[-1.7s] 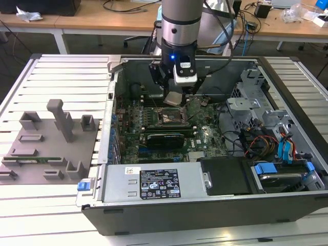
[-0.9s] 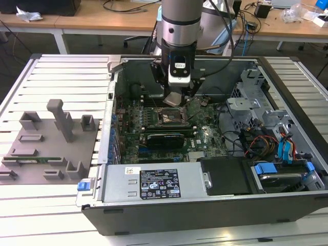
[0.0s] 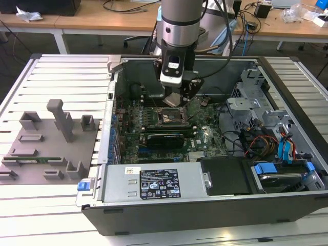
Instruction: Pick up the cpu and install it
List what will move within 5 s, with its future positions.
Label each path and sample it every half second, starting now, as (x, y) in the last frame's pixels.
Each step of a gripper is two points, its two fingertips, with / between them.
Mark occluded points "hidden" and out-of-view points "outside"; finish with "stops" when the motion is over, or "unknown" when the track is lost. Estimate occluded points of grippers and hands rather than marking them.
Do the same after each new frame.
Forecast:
gripper: (182, 105)/(169, 97) (181, 106)/(170, 97) (180, 107)/(171, 98) (180, 108)/(172, 98) (179, 109)/(172, 98) (178, 109)/(173, 98) (177, 110)/(174, 99) (176, 110)/(174, 99) (176, 110)/(174, 99) (176, 112)/(175, 100) (176, 114)/(174, 103)

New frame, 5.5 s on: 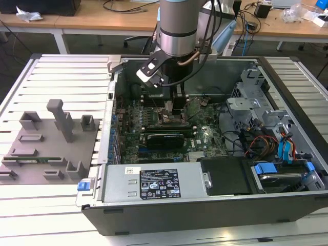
square silver CPU: (173, 106) (172, 108) (172, 110) (172, 111) (172, 112) stops
gripper: (175, 114)/(174, 103) (175, 116)/(173, 105) (174, 117)/(173, 106) (173, 119)/(172, 108) (173, 121)/(172, 110) stops

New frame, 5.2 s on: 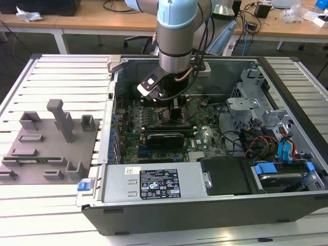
gripper: (173, 122)/(171, 112) (173, 122)/(171, 112) (173, 123)/(171, 111) (173, 123)/(171, 111) (173, 121)/(171, 109) (173, 120)/(172, 108) (173, 119)/(172, 109) (173, 117)/(172, 112) stops

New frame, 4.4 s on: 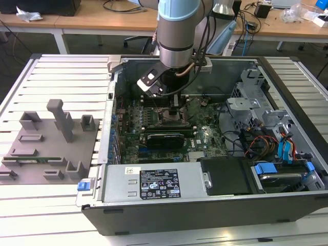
gripper: (172, 115)/(172, 114) (172, 115)/(172, 115) (172, 116)/(172, 116) (172, 116)/(172, 116) (172, 115)/(172, 115) (173, 111)/(173, 110) (174, 104)/(174, 104) stops

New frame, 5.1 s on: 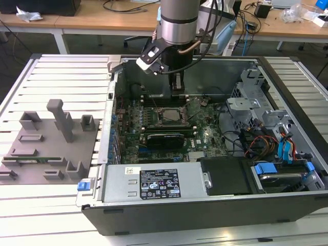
gripper: (174, 100)/(174, 100) (175, 95)/(175, 95) (175, 95)/(175, 95) (177, 95)/(177, 95) (182, 95)/(182, 95) (189, 95)/(188, 95) (195, 95)/(195, 95) (198, 95)/(198, 95) (200, 95)/(200, 95) (204, 97)/(204, 97) (204, 99)/(204, 99)

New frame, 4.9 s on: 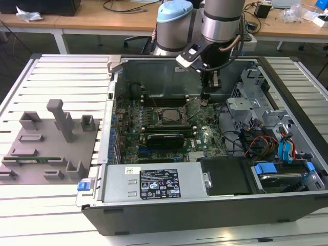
gripper: (204, 99)/(204, 99) (205, 100)/(205, 100) (206, 103)/(206, 103) (205, 105)/(205, 105) (205, 106)/(205, 106) (205, 106)/(205, 106) (203, 106)/(203, 106) (201, 106)/(201, 106) (199, 106)/(199, 106) (196, 105)/(196, 105) (195, 105)/(195, 105)

